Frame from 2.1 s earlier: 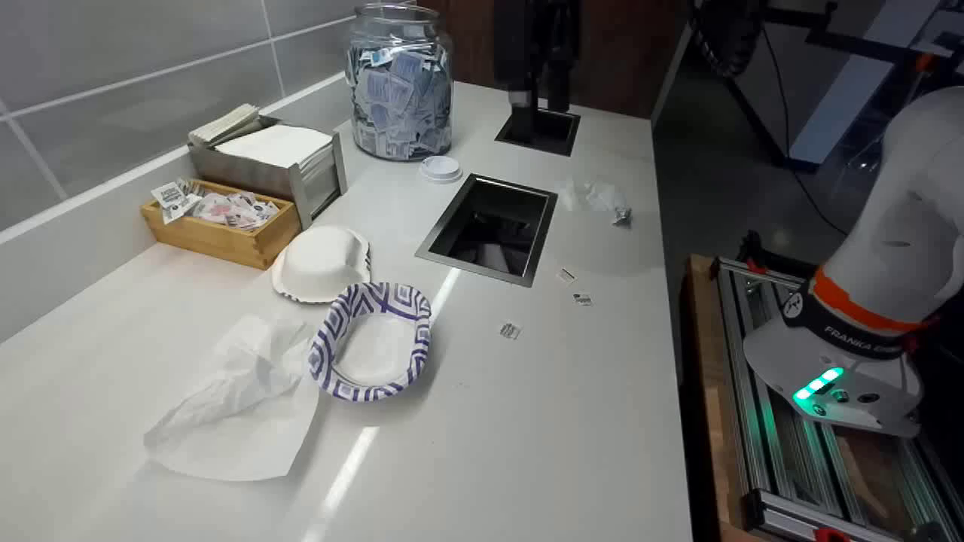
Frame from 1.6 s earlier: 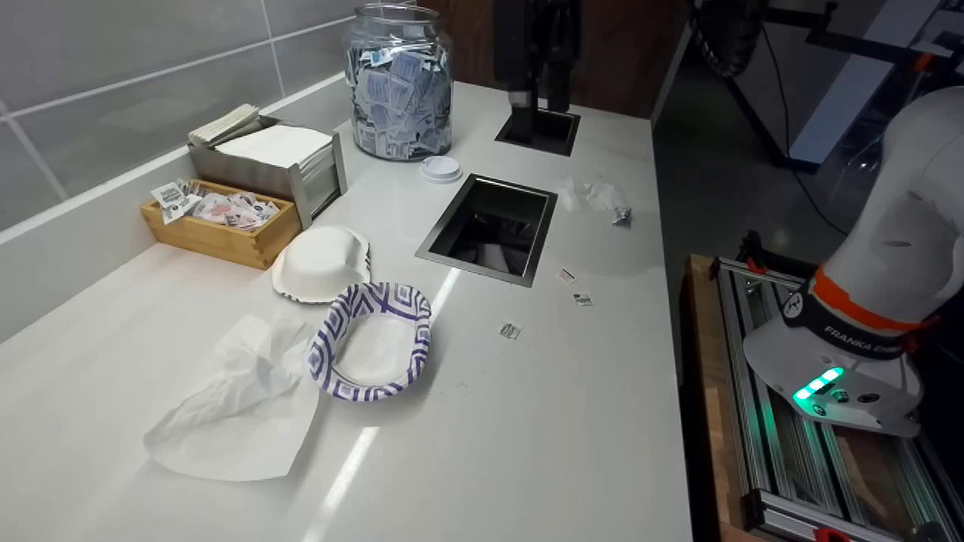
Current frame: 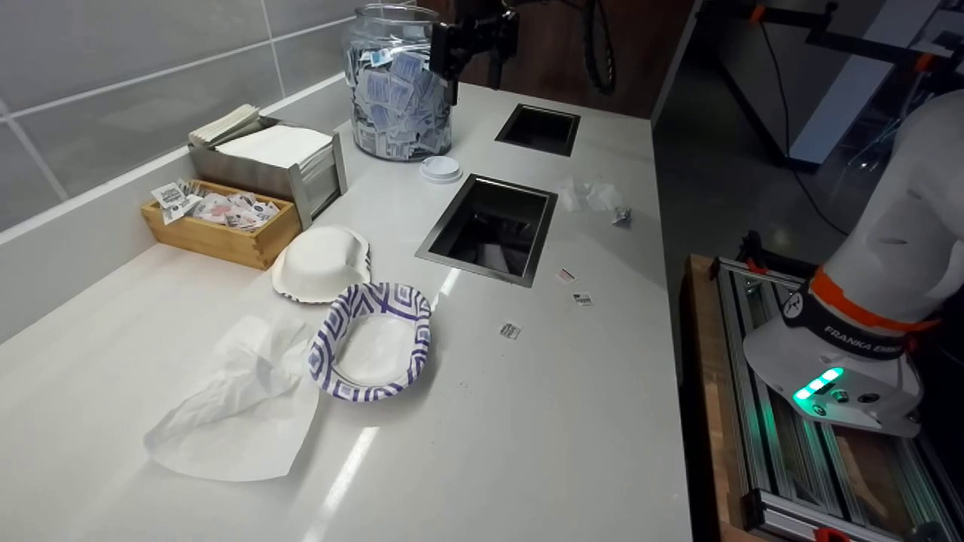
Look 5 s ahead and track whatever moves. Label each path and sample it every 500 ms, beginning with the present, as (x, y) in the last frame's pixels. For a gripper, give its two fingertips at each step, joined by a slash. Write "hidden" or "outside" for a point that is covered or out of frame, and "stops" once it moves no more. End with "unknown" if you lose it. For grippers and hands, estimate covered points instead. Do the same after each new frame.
gripper: (492, 87)/(453, 102) (477, 113)/(442, 128) (464, 137)/(430, 151) (449, 153)/(415, 166) (442, 165)/(409, 179) (431, 163)/(398, 178) (424, 168)/(391, 182) (420, 178)/(387, 192) (420, 182)/(386, 197) (438, 149)/(408, 166) (461, 159)/(440, 181)

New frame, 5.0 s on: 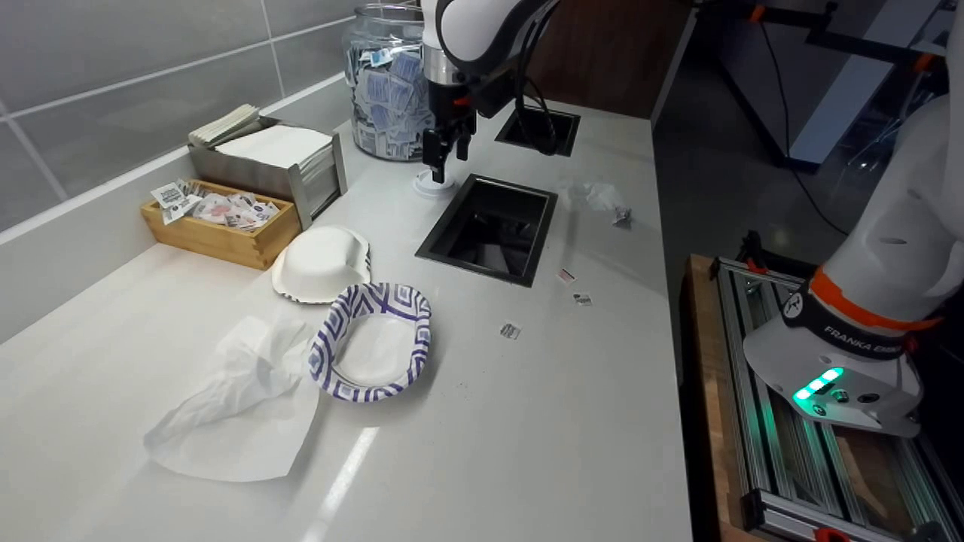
white plastic cup lid: (435, 182) (435, 182) (435, 181) (431, 172) (359, 173) (359, 173) (359, 173) (359, 173) (359, 173) (371, 179) (393, 187)
gripper: (461, 159)/(440, 181) (456, 166)/(437, 188) (448, 173)/(431, 196) (444, 177)/(432, 195) (435, 188)/(433, 191) (410, 157)/(402, 168) (373, 134)/(358, 148) (356, 153)/(355, 154) (358, 168)/(357, 168) (374, 175)/(374, 175) (396, 185)/(396, 186)

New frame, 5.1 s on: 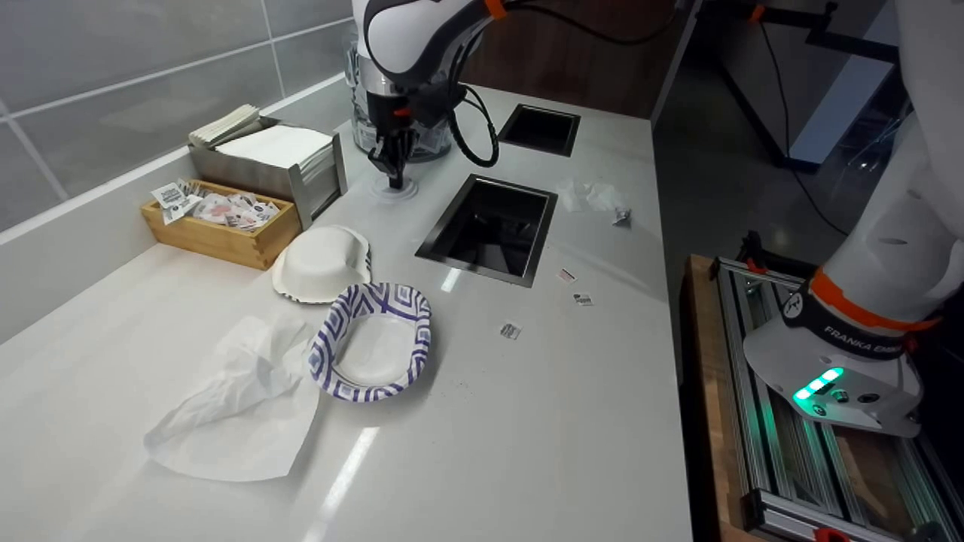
gripper: (397, 186)/(397, 186) (401, 188)/(400, 188) (401, 187)/(400, 187) (402, 189)/(402, 189) (397, 189)/(397, 189) (393, 178)/(390, 180) (410, 166)/(387, 179) (420, 174)/(385, 191) (417, 177)/(383, 194) (411, 178)/(375, 192) (409, 181)/(371, 195)

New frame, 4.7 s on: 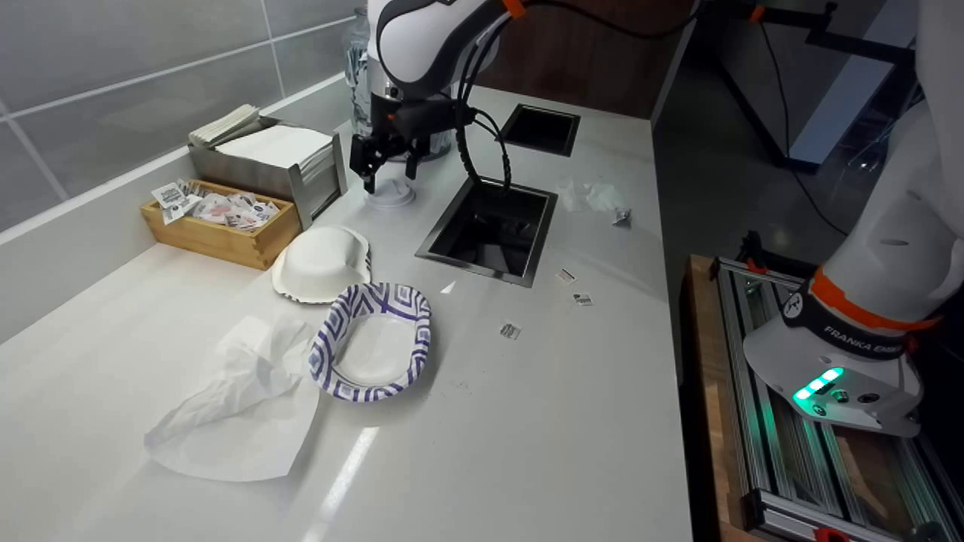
gripper: (409, 177)/(372, 191) (410, 183)/(373, 197) (408, 188)/(372, 202) (397, 190)/(373, 200) (382, 193)/(381, 194) (382, 194)/(382, 194) (382, 194)/(382, 194) (382, 194)/(382, 195) (392, 177)/(374, 187) (399, 161)/(368, 179) (399, 168)/(376, 183)

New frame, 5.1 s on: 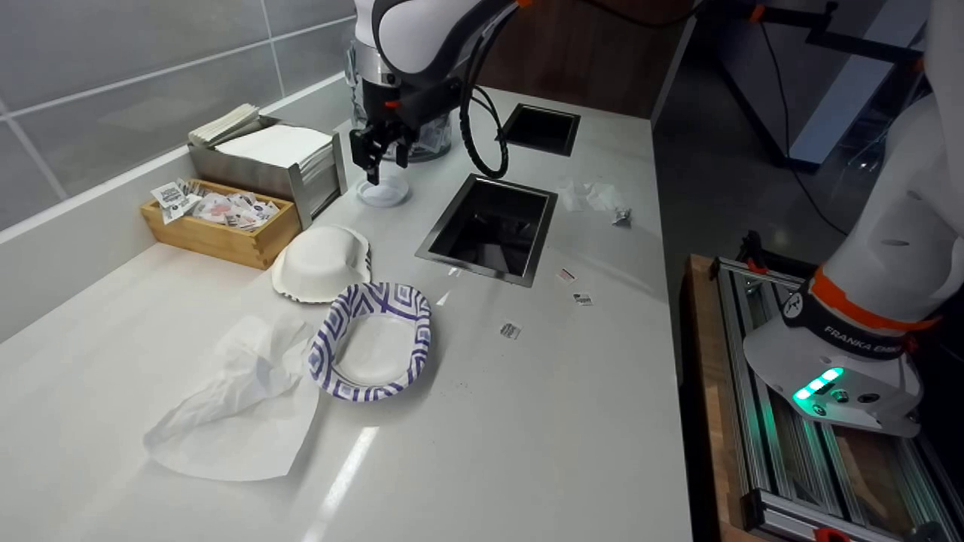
white plastic cup lid: (383, 191) (383, 191) (383, 191) (385, 194) (391, 193) (402, 183) (410, 179) (415, 185) (416, 187) (410, 186) (400, 182)
gripper: (401, 166)/(376, 182) (422, 159)/(393, 178) (416, 175)/(390, 190) (405, 187)/(395, 192) (410, 182)/(410, 182) (420, 153)/(420, 154) (419, 159)/(419, 160) (422, 177)/(422, 178) (421, 178)/(420, 179) (420, 178)/(419, 179) (404, 170)/(403, 171)

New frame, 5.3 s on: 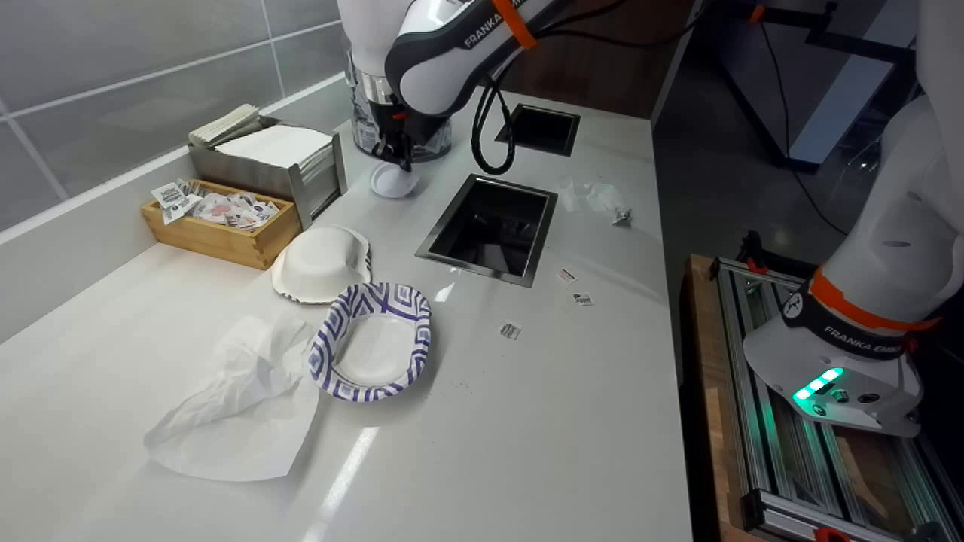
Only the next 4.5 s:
white plastic cup lid: (395, 179) (411, 172) (428, 166) (426, 176) stops
gripper: (407, 166)/(406, 167) (430, 145)/(429, 146) (436, 143)/(435, 144) (433, 153)/(433, 154) (436, 161)/(436, 162) (436, 161)/(436, 162) (435, 133)/(428, 151) (433, 128)/(407, 162) (441, 162)/(410, 186) (442, 166)/(413, 184)

